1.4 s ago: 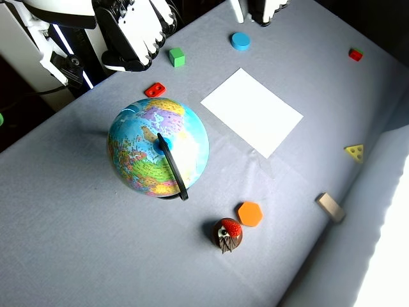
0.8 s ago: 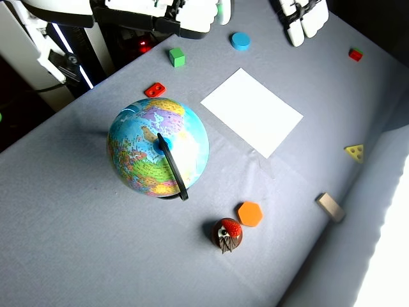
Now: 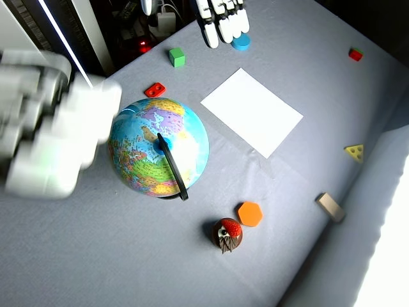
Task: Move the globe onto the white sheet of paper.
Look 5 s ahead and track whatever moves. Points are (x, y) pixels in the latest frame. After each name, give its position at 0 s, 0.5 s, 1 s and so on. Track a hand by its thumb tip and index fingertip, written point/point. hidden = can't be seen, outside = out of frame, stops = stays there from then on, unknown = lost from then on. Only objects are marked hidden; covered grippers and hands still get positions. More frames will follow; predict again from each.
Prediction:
globe on black stand: (158, 148) (158, 148) (158, 148) (158, 148) (158, 148) (158, 148) (161, 147) (164, 146) (169, 144) (188, 135) (212, 122)
left robot hand: (66, 69)/(115, 86) (13, 134)/(76, 173) (0, 147)/(72, 162) (31, 161)/(98, 174) (63, 174)/(125, 186) (79, 174)/(139, 187) (84, 171)/(145, 183) (89, 168)/(151, 178) (100, 166)/(159, 176) (117, 158)/(176, 168) (137, 147)/(196, 154)
right robot hand: (147, 14)/(214, 47) (126, 29)/(184, 61) (127, 44)/(184, 68) (141, 53)/(193, 77) (155, 63)/(202, 86) (160, 67)/(206, 89) (160, 69)/(207, 91) (161, 71)/(208, 93) (158, 70)/(204, 94) (159, 71)/(205, 94) (166, 71)/(210, 91)

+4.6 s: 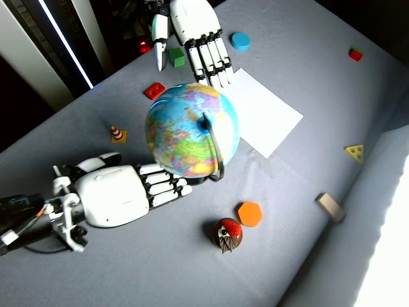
globe on black stand: (192, 133) (217, 119) (239, 109) (258, 97) (270, 84) (272, 80) stops
left robot hand: (121, 156)/(180, 166) (141, 145)/(200, 152) (160, 135)/(217, 141) (180, 124)/(233, 129) (206, 111)/(244, 114) (206, 108)/(237, 123) (171, 117)/(213, 153) (163, 106)/(204, 154) (173, 82)/(206, 138) (165, 89)/(195, 127) (160, 93)/(188, 120)
right robot hand: (160, 71)/(206, 93) (168, 71)/(212, 90) (169, 71)/(213, 92) (170, 71)/(215, 94) (170, 71)/(215, 94) (171, 72)/(215, 96) (172, 75)/(218, 99) (154, 74)/(202, 100) (121, 69)/(174, 100) (146, 69)/(177, 87) (160, 68)/(179, 79)

